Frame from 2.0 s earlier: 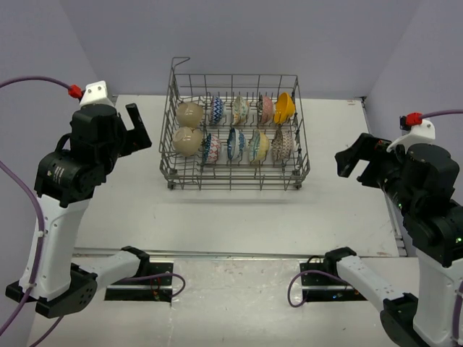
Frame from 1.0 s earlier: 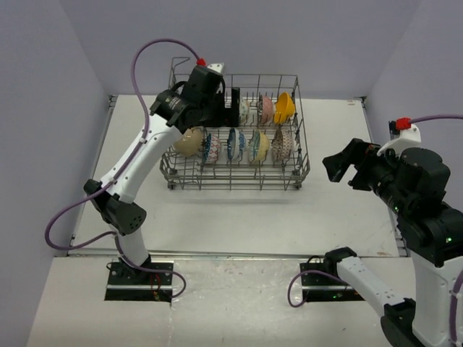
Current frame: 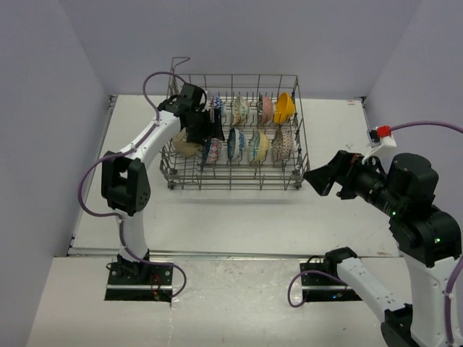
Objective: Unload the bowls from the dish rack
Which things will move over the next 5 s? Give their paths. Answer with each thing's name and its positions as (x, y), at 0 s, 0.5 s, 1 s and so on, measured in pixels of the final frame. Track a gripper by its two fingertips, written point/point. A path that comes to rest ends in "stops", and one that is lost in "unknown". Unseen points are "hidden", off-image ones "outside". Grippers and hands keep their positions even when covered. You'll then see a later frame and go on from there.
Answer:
red and blue patterned bowl: (211, 149) (211, 149) (211, 149) (212, 149) (212, 147) (212, 140) (210, 128) hidden (198, 216) (203, 221) (206, 222)
robot's left gripper: (205, 143)/(224, 140) (217, 146)/(225, 144) (222, 146)/(223, 145) (221, 145)/(222, 145) (220, 140)/(221, 139) (221, 133)/(221, 133) (220, 119)/(220, 119) (251, 143)/(251, 143) (215, 221)/(216, 221) (216, 226)/(217, 226) (218, 213)/(243, 222)
robot's right gripper: (306, 173)/(330, 173) (304, 173)/(327, 172) (303, 174)/(326, 173) (302, 171)/(325, 169) (300, 170)/(323, 168) (300, 169)/(323, 167) (299, 164)/(321, 163) (304, 154)/(327, 157) (311, 156)/(337, 160) (310, 160)/(336, 164) (311, 162)/(337, 166)

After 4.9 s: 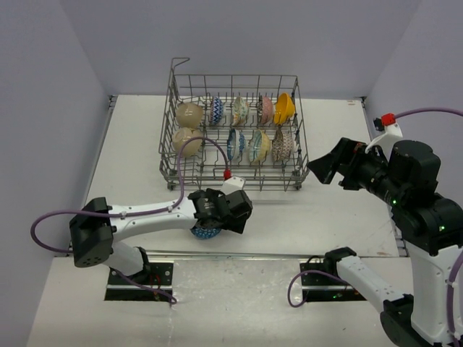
blue and white floral bowl: (236, 145) (236, 145) (236, 145) (236, 145) (236, 145) (236, 145) (236, 145) (236, 144) (236, 143) (240, 129) (233, 109)
robot's left gripper: (213, 216)/(238, 224) (236, 140)/(265, 143) (225, 130)/(246, 125) (233, 139)/(247, 134) (240, 142)/(247, 139) (244, 142)/(244, 141) (244, 141)/(244, 141) (241, 137)/(241, 137) (239, 136)/(239, 135) (242, 122)/(242, 122) (240, 103)/(240, 103)
robot's right gripper: (310, 163)/(336, 166) (312, 157)/(339, 160) (308, 167)/(333, 169) stops

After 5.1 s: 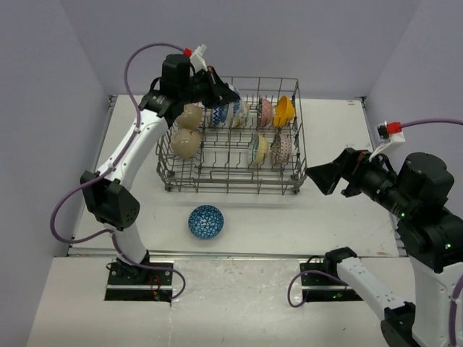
blue and white floral bowl: (232, 106) (223, 160) (212, 208) (207, 216) (205, 219) stops
robot's left gripper: (240, 99)/(240, 99) (229, 189)/(230, 189) (225, 224)/(225, 225) (220, 221)/(220, 222) (212, 221)/(220, 225) (218, 206)/(238, 216) (244, 131)/(267, 127) (253, 136)/(267, 131) (256, 141)/(265, 138) (263, 147)/(266, 145) (265, 144)/(265, 144)
robot's right gripper: (308, 168)/(332, 165) (315, 159)/(342, 160) (312, 153)/(340, 155) (315, 157)/(343, 158) (315, 159)/(342, 159) (313, 157)/(340, 157) (305, 151)/(331, 154) (310, 164)/(336, 166) stops

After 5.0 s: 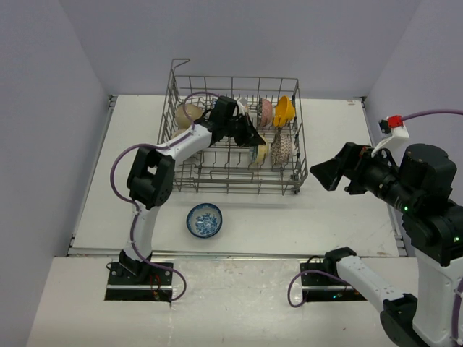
pale yellow and teal bowl: (260, 149) (263, 140) (266, 119) (227, 133) (203, 192) (216, 209) (245, 218) (255, 221) stops
robot's left gripper: (265, 144)/(265, 144) (265, 133)/(265, 133) (267, 116)/(267, 116) (250, 130)/(250, 130) (210, 210)/(210, 210) (245, 219)/(245, 219) (263, 232)/(263, 232) (258, 225)/(272, 239) (256, 174)/(287, 185) (211, 125)/(243, 124) (202, 135)/(232, 138)
robot's right gripper: (313, 167)/(339, 167) (314, 166)/(340, 165) (314, 164)/(340, 164) (315, 163)/(341, 163) (308, 153)/(334, 155) (312, 153)/(339, 156) (330, 148)/(359, 158) (328, 153)/(357, 163) (311, 138)/(340, 143) (282, 146)/(302, 141) (286, 144)/(296, 139)

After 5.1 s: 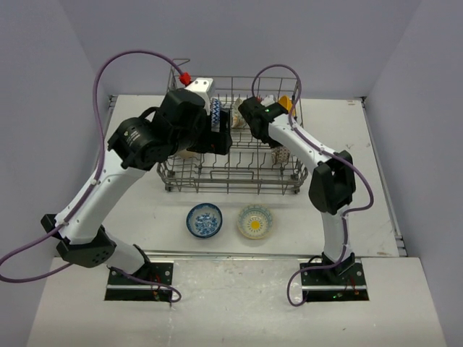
brown lattice patterned bowl: (281, 147) (281, 147) (281, 147) (281, 147) (281, 147) (281, 147) (280, 146) (278, 145) hidden (279, 137) (275, 132)
robot's left gripper: (200, 138)/(231, 142) (201, 149)/(230, 154) (207, 144)/(235, 149) (206, 150)/(233, 155) (207, 151)/(234, 157) (207, 151)/(234, 157) (208, 149)/(235, 155) (207, 148)/(234, 154) (206, 149)/(234, 154) (205, 148)/(232, 154) (199, 144)/(228, 148)
robot's right gripper: (286, 142)/(295, 138) (273, 137)/(282, 135) (277, 146)/(285, 143) (285, 143)/(287, 142) (287, 142)/(288, 141) (287, 140)/(288, 139) (287, 138)/(288, 138) (286, 135)/(286, 135) (288, 131)/(289, 131) (295, 127)/(296, 127) (292, 126)/(293, 126)

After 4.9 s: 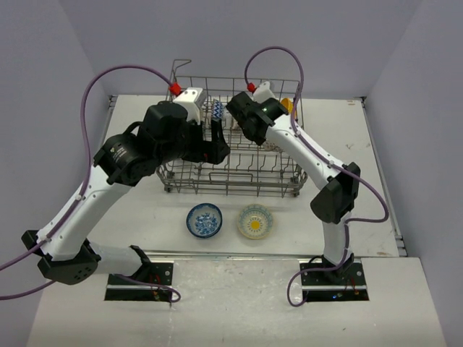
brown lattice patterned bowl: (276, 134) (268, 134) (241, 163) (219, 192) (202, 213) (199, 211) (200, 212) stops
robot's left gripper: (201, 145)/(229, 150) (205, 134)/(234, 136) (168, 114)/(198, 108) (153, 130)/(183, 122) (160, 137)/(190, 131) (166, 143)/(196, 139) (168, 147)/(197, 143) (169, 149)/(199, 145) (168, 149)/(198, 146) (170, 149)/(200, 146) (173, 151)/(202, 148)
robot's right gripper: (291, 127)/(291, 127) (290, 125)/(291, 125) (254, 166)/(255, 166) (219, 196)/(219, 196) (218, 209)/(218, 209) (214, 206)/(215, 206) (220, 210)/(221, 210) stops

